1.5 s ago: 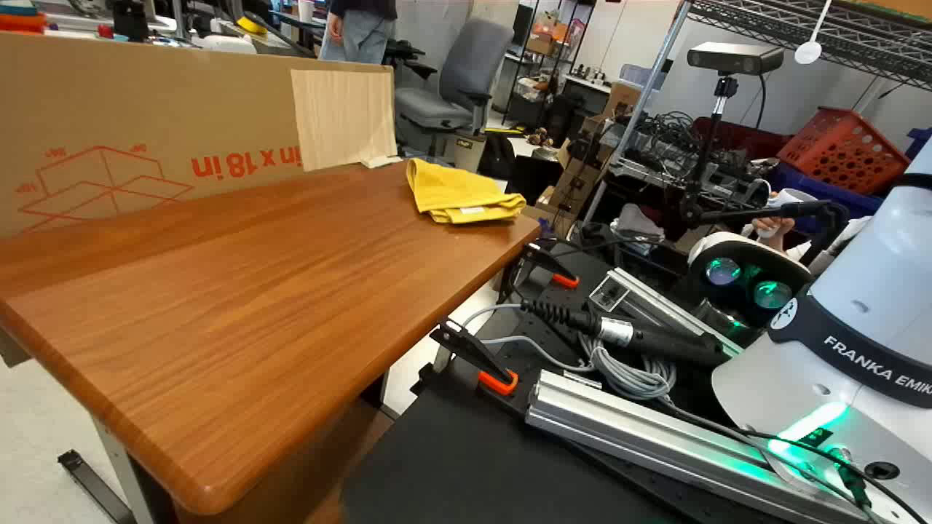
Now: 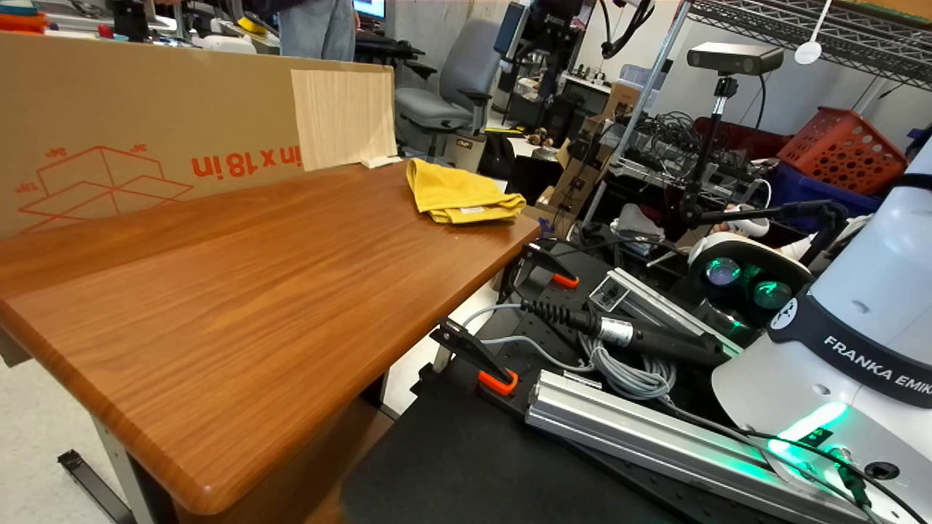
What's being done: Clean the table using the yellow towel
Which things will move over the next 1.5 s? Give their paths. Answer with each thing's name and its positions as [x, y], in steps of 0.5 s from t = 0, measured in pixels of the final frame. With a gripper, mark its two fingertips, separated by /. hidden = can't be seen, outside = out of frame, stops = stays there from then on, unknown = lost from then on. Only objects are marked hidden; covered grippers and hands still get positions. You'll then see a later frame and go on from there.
gripper: [542, 96]/[506, 92] [519, 148]/[479, 145] [505, 202]/[463, 199] [501, 204]/[459, 201]

